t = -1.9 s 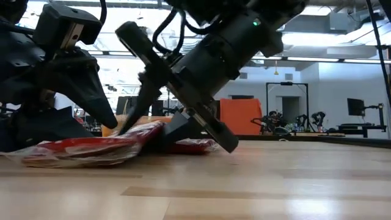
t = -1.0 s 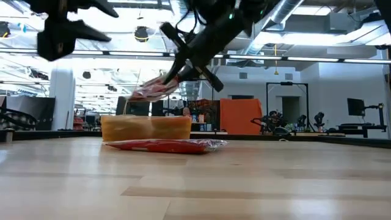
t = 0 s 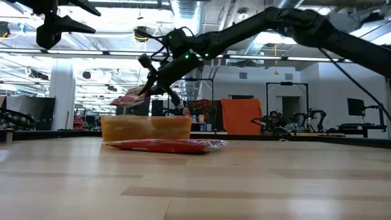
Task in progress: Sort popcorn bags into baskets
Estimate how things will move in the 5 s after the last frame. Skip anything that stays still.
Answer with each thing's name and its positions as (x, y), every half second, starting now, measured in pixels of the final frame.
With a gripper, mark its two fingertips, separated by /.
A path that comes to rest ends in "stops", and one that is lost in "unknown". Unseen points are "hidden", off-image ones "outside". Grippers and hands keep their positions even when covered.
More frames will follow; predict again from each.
red plastic-wrapped popcorn bag: (129, 98) (132, 101) (131, 110) (128, 113) (128, 114) stops
robot's left gripper: (98, 28)/(101, 13) (99, 30)/(102, 16) (98, 31)/(102, 18) (97, 33)/(102, 20) (97, 33)/(102, 20) (93, 43)/(98, 30) stops
robot's right gripper: (138, 93)/(139, 94) (138, 96)/(141, 99) (138, 96)/(145, 103) (141, 103)/(149, 109) (151, 105)/(156, 108) (148, 89)/(152, 92) (142, 94)/(147, 97) (144, 98)/(149, 101) (142, 107)/(147, 109) (142, 109)/(148, 112) (140, 99)/(145, 102)

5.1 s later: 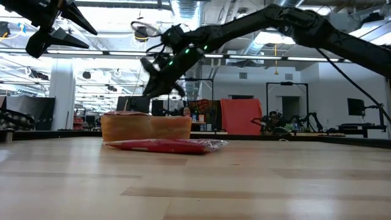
red plastic-wrapped popcorn bag: (166, 146) (166, 146) (166, 146) (166, 146) (165, 146) (161, 143) (161, 136) (164, 125) (171, 108) (175, 101) (175, 107)
robot's left gripper: (93, 43)/(98, 31) (91, 62)/(96, 50) (98, 78)/(103, 61) (107, 91)/(112, 71) (140, 149)/(144, 145) (152, 160)/(153, 159) (150, 161)/(152, 160) (145, 89)/(146, 86) (140, 44)/(141, 41) (130, 43)/(131, 41) (130, 43)/(131, 40)
robot's right gripper: (143, 94)/(148, 97) (205, 66)/(209, 72) (245, 59)/(259, 73) (208, 119)/(218, 129) (191, 134)/(200, 145) (185, 148)/(194, 158) (185, 148)/(185, 148) (188, 104)/(188, 104) (189, 81)/(189, 81) (180, 104)/(182, 105) (184, 108)/(190, 112)

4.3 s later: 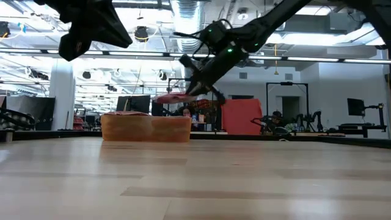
red plastic-wrapped popcorn bag: (175, 98) (175, 104) (175, 110) (175, 115) stops
robot's left gripper: (132, 42)/(132, 40) (130, 42)/(131, 40) (129, 44)/(131, 40) (131, 3)/outside outside outside (86, 27)/(84, 22) (89, 38)/(87, 33) (88, 45)/(86, 40) stops
robot's right gripper: (182, 97)/(183, 98) (187, 109)/(189, 110) (183, 107)/(194, 113) (204, 29)/(210, 38) outside outside/(289, 7) (301, 40)/(297, 58) (305, 48)/(300, 64) (307, 63)/(303, 77) stops

